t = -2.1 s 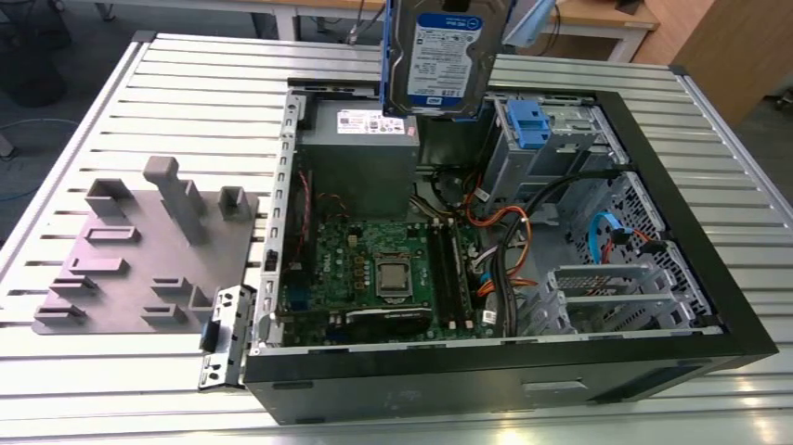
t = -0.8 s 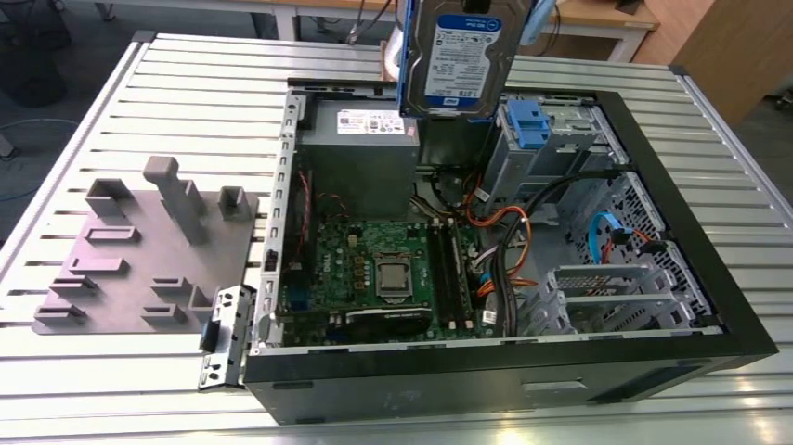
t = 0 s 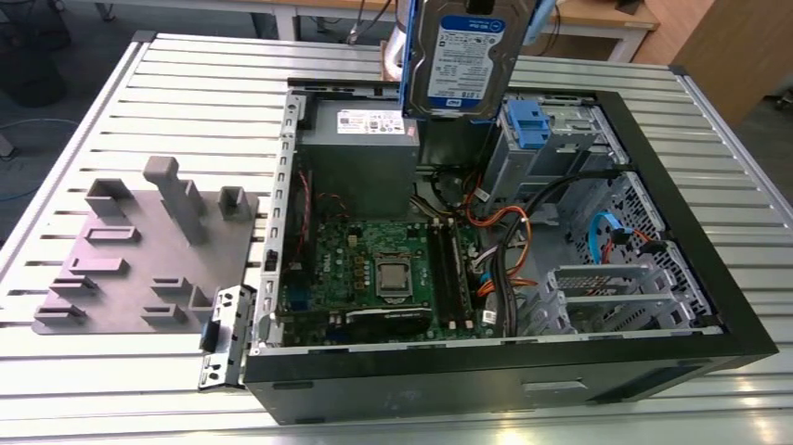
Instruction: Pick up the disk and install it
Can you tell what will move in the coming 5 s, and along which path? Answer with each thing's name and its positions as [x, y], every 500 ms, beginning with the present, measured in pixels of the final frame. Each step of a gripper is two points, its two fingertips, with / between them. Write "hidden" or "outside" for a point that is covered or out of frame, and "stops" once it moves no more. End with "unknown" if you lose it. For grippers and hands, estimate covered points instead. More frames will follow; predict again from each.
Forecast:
hard disk in blue caddy: [467, 49] [467, 50] [468, 51] [468, 52] [469, 53] [469, 55] [470, 57] [471, 59] [472, 61] stops
black Robotiq gripper: [480, 6]/[477, 0] [480, 7]/[477, 0] [480, 8]/[478, 0] [481, 9]/[478, 0] [482, 11]/[479, 0] [482, 13]/[480, 0] [483, 14]/[481, 0] [484, 17]/[482, 1] [485, 19]/[483, 3] stops

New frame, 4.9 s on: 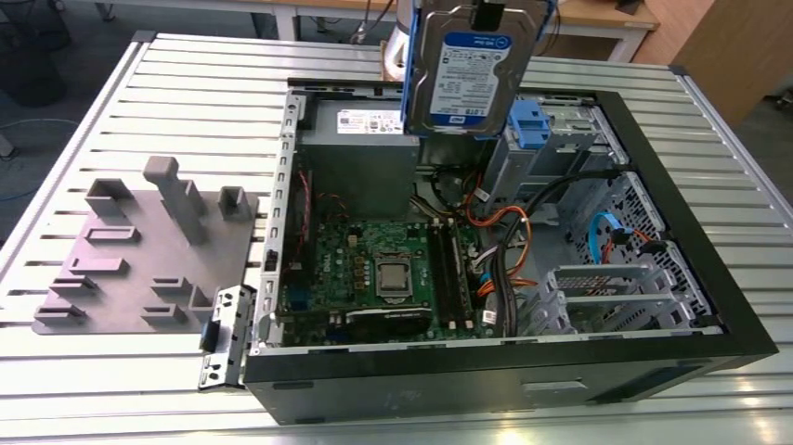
hard disk in blue caddy: [473, 64] [473, 67] [474, 69] [475, 71] [476, 74] [476, 76] [477, 78] [478, 81] [478, 85] stops
black Robotiq gripper: [487, 22]/[484, 6] [488, 24]/[485, 8] [489, 26]/[486, 10] [490, 29]/[487, 13] [491, 32]/[488, 16] [491, 35]/[489, 19] [492, 37]/[490, 21] [494, 40]/[491, 24] [495, 43]/[492, 27] stops

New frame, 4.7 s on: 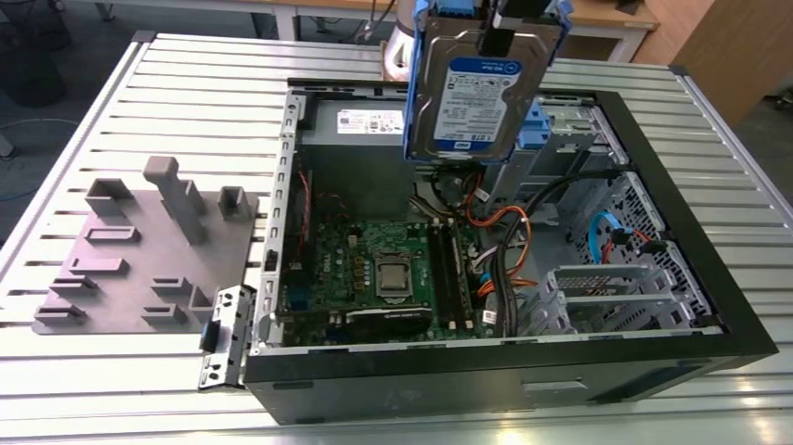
hard disk in blue caddy: [480, 89] [480, 92] [481, 94] [482, 97] [483, 101] [484, 104] [485, 108] [486, 111] [487, 115] [488, 119] [489, 123]
black Robotiq gripper: [496, 47]/[493, 31] [497, 50]/[494, 34] [497, 53]/[495, 37] [498, 56]/[496, 40] [500, 60]/[497, 44] [501, 63]/[499, 47] [502, 67]/[500, 51] [503, 71]/[501, 54] [505, 75]/[503, 57] [506, 80]/[504, 63] [508, 84]/[506, 67]

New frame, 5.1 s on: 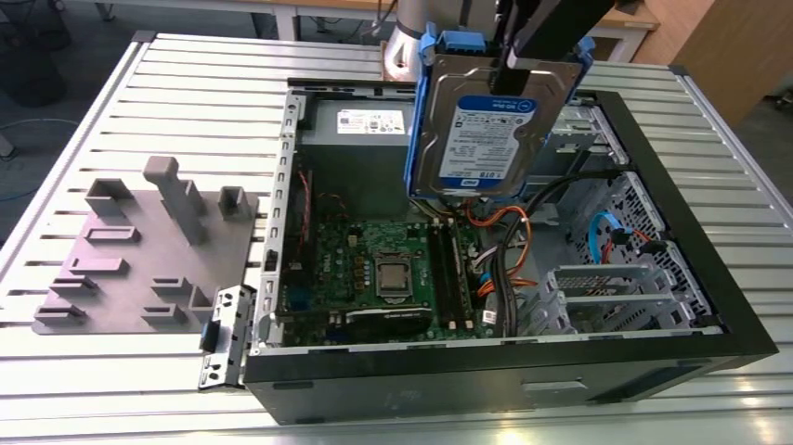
hard disk in blue caddy: [489, 124] [490, 129] [492, 133] [494, 138] [495, 144] [497, 149] [498, 154] [499, 159] [501, 165] [502, 171] [504, 177]
black Robotiq gripper: [508, 85]/[506, 68] [510, 90]/[507, 73] [512, 96]/[508, 78] [514, 101]/[510, 82] [515, 105]/[511, 87] [517, 111]/[513, 92] [519, 116]/[515, 98] [521, 123]/[517, 104] [523, 129]/[519, 110] [525, 136]/[521, 116] [528, 143]/[523, 123]

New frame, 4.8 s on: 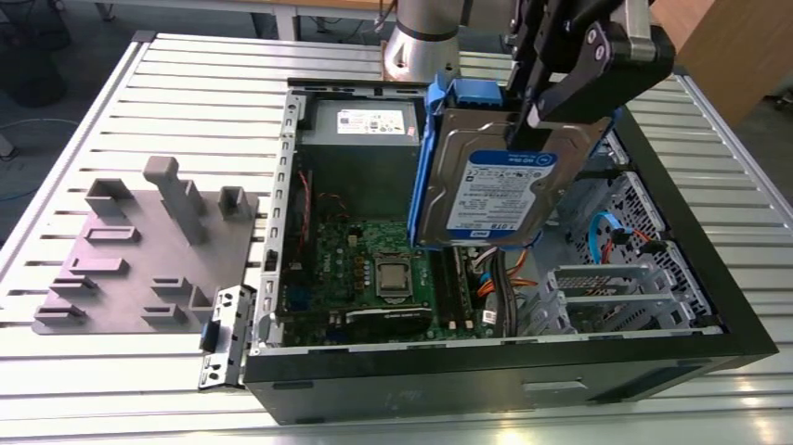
hard disk in blue caddy: [503, 174] [505, 181] [507, 188] [508, 192] [509, 196] [509, 197] [515, 217] [517, 226] stops
black Robotiq gripper: [527, 140]/[522, 120] [529, 147]/[524, 127] [532, 155]/[527, 135] [534, 159]/[529, 139] [535, 163]/[530, 142] [535, 164]/[530, 143] [542, 187]/[537, 165] [546, 197]/[539, 175] stops

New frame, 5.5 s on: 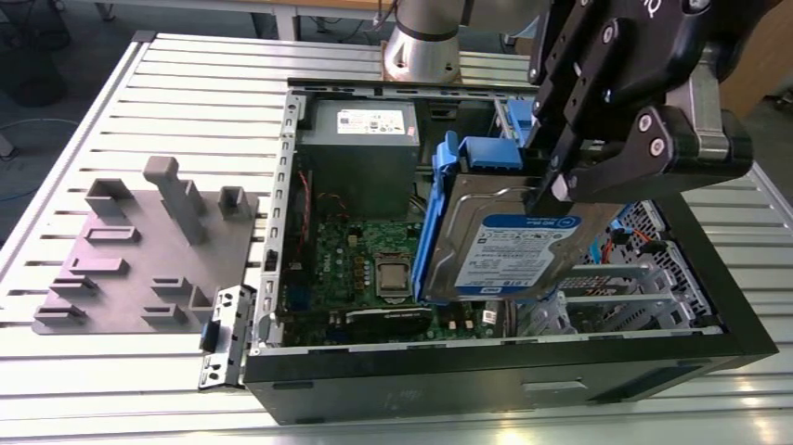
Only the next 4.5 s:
hard disk in blue caddy: [519, 232] [523, 252] [525, 258] [525, 261] [527, 263] [527, 264] [528, 266] [528, 267] [529, 271] [530, 277]
black Robotiq gripper: [548, 204]/[541, 182] [555, 226]/[549, 201] [557, 232]/[551, 208] [559, 236]/[553, 211] [559, 238]/[553, 214] [560, 240]/[554, 215] [561, 244]/[555, 218] [561, 245]/[555, 219] [563, 250]/[556, 224] [565, 257]/[559, 231]

